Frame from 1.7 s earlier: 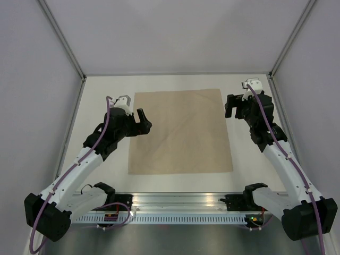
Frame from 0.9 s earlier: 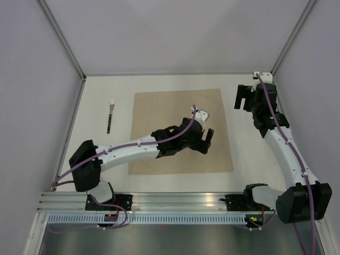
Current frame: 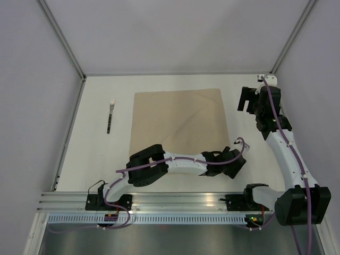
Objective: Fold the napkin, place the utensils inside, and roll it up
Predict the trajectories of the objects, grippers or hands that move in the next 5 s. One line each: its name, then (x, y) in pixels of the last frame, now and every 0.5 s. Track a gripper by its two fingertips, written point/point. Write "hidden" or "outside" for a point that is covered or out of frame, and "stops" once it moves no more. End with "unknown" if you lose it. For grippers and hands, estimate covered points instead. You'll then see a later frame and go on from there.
beige cloth napkin: (180, 132) (182, 134) (184, 136) (183, 137) (177, 132) (171, 127) (169, 125) (168, 124) (168, 123) (167, 122) (166, 120)
robot's left gripper: (228, 164)/(237, 171) (233, 167)/(235, 169) (234, 170)/(234, 170) (233, 170)/(233, 170) (201, 121)/(201, 121) (177, 101)/(177, 101) (166, 97)/(166, 97) (160, 94)/(160, 94) (156, 92)/(156, 92) (152, 90)/(152, 90) (152, 88)/(152, 88)

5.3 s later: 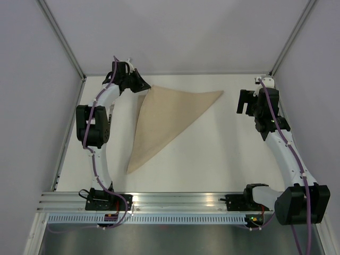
black-handled fork: (110, 116) (110, 116) (110, 116) (110, 116) (110, 116) (111, 114) (131, 105) (158, 105) (177, 120) (180, 125) (180, 126)
robot's left gripper: (150, 87)/(150, 87) (150, 91)/(150, 91) (137, 95)/(145, 90) (111, 107)/(121, 101) (107, 120)/(115, 116) (110, 116)/(110, 116) (120, 103)/(120, 103) (172, 114)/(172, 114) (180, 121)/(180, 121) (181, 126)/(181, 126) (181, 126)/(182, 126)
robot's right gripper: (241, 104)/(261, 105) (241, 104)/(260, 105) (240, 104)/(259, 105) (236, 106)/(254, 106) (234, 108)/(252, 108) stops

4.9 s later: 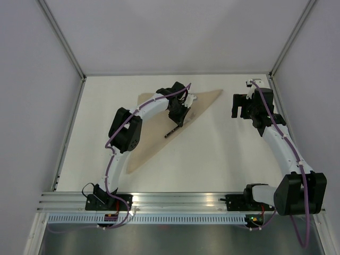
beige cloth napkin: (164, 121) (164, 121) (164, 121) (164, 121) (164, 121) (164, 121) (164, 121) (164, 121) (164, 121) (166, 119) (169, 116)
robot's left gripper: (182, 126)/(182, 126) (180, 124)/(184, 128) (179, 111)/(187, 116) (148, 84)/(159, 86) (118, 82)/(130, 82) (112, 88)/(124, 88) (111, 89)/(123, 89) (113, 91)/(125, 91) (115, 92)/(127, 92) (118, 91)/(130, 91) (128, 89)/(140, 89)
robot's right gripper: (233, 110)/(251, 109) (233, 110)/(251, 109) (232, 110)/(250, 109) (208, 116)/(223, 111) (154, 155)/(160, 142) (135, 174)/(137, 160) (130, 177)/(132, 163) (130, 170)/(130, 165) (130, 167)/(130, 166) (134, 148)/(134, 148) (161, 123)/(161, 123)

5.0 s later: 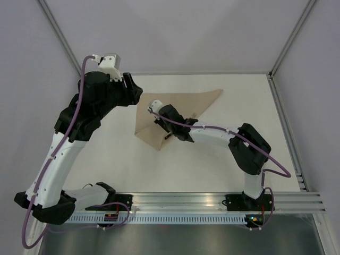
robot's left gripper: (130, 89)/(142, 89) (141, 92)/(151, 93) (148, 95)/(157, 96) (152, 99)/(161, 99) (154, 99)/(163, 100) (154, 101)/(163, 101) (154, 101)/(163, 102) (154, 102)/(163, 102) (151, 99)/(160, 99) (149, 95)/(157, 96) (149, 96)/(157, 96)
robot's right gripper: (165, 121)/(165, 121) (186, 114)/(186, 114) (193, 114)/(193, 114) (194, 116)/(199, 113) (206, 91)/(216, 89) (217, 93)/(225, 96) (217, 94)/(219, 94) (217, 90)/(217, 90) (182, 103)/(182, 103) (171, 121)/(171, 121) (167, 131)/(167, 131)

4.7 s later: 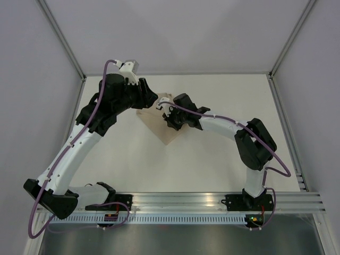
beige cloth napkin: (165, 115) (165, 116) (165, 117) (165, 117) (165, 117) (165, 118) (169, 121) (172, 123) stops
robot's left gripper: (149, 95)/(157, 96) (149, 96)/(157, 96) (148, 95)/(159, 96) (148, 101)/(149, 101) (140, 118)/(140, 118) (140, 123)/(140, 123) (145, 116)/(145, 116) (154, 114)/(154, 114) (146, 108)/(152, 107) (130, 80)/(138, 77) (123, 81)/(133, 78)
robot's right gripper: (168, 125)/(168, 125) (166, 137)/(167, 135) (165, 145)/(168, 138) (180, 114)/(185, 109) (186, 115)/(191, 111) (187, 119)/(191, 115) (189, 130)/(193, 127) (190, 141)/(194, 137) (194, 129)/(201, 121) (177, 146)/(179, 135) (172, 148)/(173, 136)

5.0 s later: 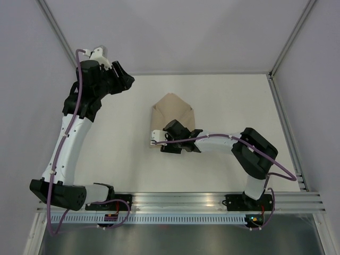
beige cloth napkin: (173, 123) (173, 123) (173, 123) (174, 123) (175, 123) (177, 123) (178, 124) (179, 124) (180, 124) (181, 125) (182, 127)
robot's left gripper: (124, 81)/(133, 79) (128, 89)/(137, 88) (133, 92)/(142, 92) (144, 96)/(152, 101) (154, 107)/(162, 117) (170, 128)/(174, 139) (171, 138)/(174, 149) (174, 136)/(176, 148) (176, 142)/(176, 145) (178, 144)/(178, 145) (179, 147)/(179, 148)
robot's right gripper: (172, 147)/(173, 136) (173, 146)/(173, 138) (173, 143)/(174, 141) (174, 143)/(175, 141) (176, 143)/(176, 142) (177, 143)/(177, 142) (177, 144)/(178, 143) (178, 145)/(178, 144) (179, 145)/(179, 144) (181, 147)/(182, 143) (190, 138)/(192, 133)

